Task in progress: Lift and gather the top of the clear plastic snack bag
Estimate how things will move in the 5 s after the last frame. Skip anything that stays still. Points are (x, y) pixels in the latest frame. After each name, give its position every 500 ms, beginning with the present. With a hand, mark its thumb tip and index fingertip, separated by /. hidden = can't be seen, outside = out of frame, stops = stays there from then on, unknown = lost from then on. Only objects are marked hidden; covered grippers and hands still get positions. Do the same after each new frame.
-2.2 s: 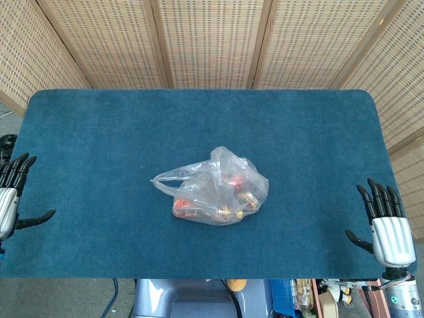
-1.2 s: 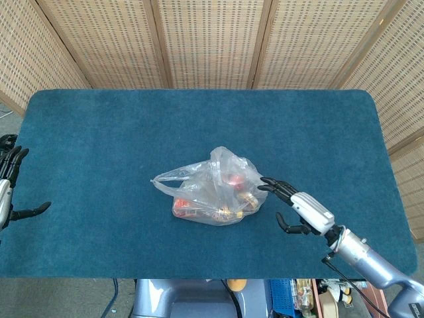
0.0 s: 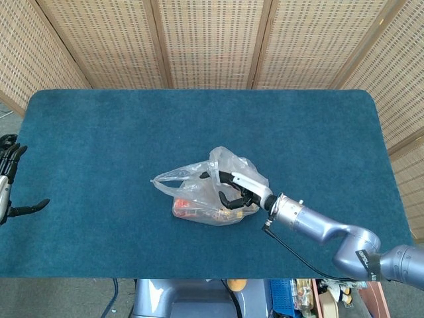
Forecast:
left robot hand: (49, 200)/(27, 146) (48, 199)/(26, 146) (49, 199)/(26, 146) (50, 199)/(27, 146) (50, 199)/(28, 146) (49, 197)/(27, 144) (58, 193)/(40, 140) (87, 184)/(88, 135) (136, 189)/(151, 152) (168, 186)/(180, 152) (183, 177)/(193, 145)
right robot hand: (220, 192)/(200, 177) (195, 210)/(182, 174) (197, 195)/(181, 163) (193, 186)/(178, 157) (182, 182)/(171, 157) (178, 176)/(170, 155) (195, 174)/(197, 178) (213, 182)/(215, 187) (224, 175)/(225, 182) (228, 172)/(229, 180) (229, 170)/(231, 179)

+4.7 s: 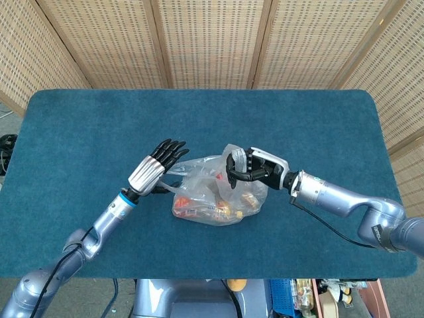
clear plastic snack bag: (218, 187) (219, 186) (219, 185) (219, 184) (217, 181) (216, 179) (215, 178) (215, 177) (215, 178) (218, 179) (219, 180)
left robot hand: (180, 184)/(189, 150) (185, 173)/(196, 141) (184, 158)/(193, 127) (184, 141)/(194, 116) (178, 121)/(186, 100) (173, 115)/(181, 104) (170, 113)/(181, 102) (176, 116)/(190, 96) (189, 119)/(205, 97) (200, 121)/(219, 100) (213, 119)/(232, 98)
right robot hand: (229, 171)/(231, 180) (230, 169)/(231, 179) (231, 169)/(232, 179) (231, 168)/(233, 178) (233, 169)/(234, 179) (233, 169)/(234, 179) (233, 167)/(233, 177) (231, 159)/(228, 169) (227, 155)/(217, 161) (224, 145)/(213, 146) (219, 146)/(208, 148)

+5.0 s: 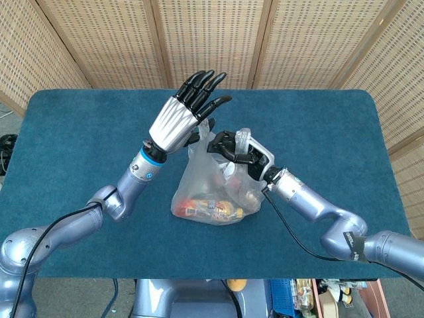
left robot hand: (213, 119)/(232, 98) (216, 121)/(235, 99) (217, 118)/(236, 97) (215, 115)/(235, 94) (215, 114)/(234, 92) (215, 115)/(232, 90) (207, 133)/(225, 82) (202, 141)/(209, 81) (156, 134)/(155, 72) (79, 165)/(58, 110) (32, 184)/(0, 134)
right robot hand: (219, 146)/(208, 148) (217, 146)/(203, 144) (213, 150)/(198, 144) (210, 150)/(194, 144) (210, 151)/(195, 152) (217, 151)/(206, 164) (227, 150)/(217, 168) (231, 148)/(221, 168) (233, 150)/(230, 168) (232, 152)/(234, 171) (231, 154)/(236, 172)

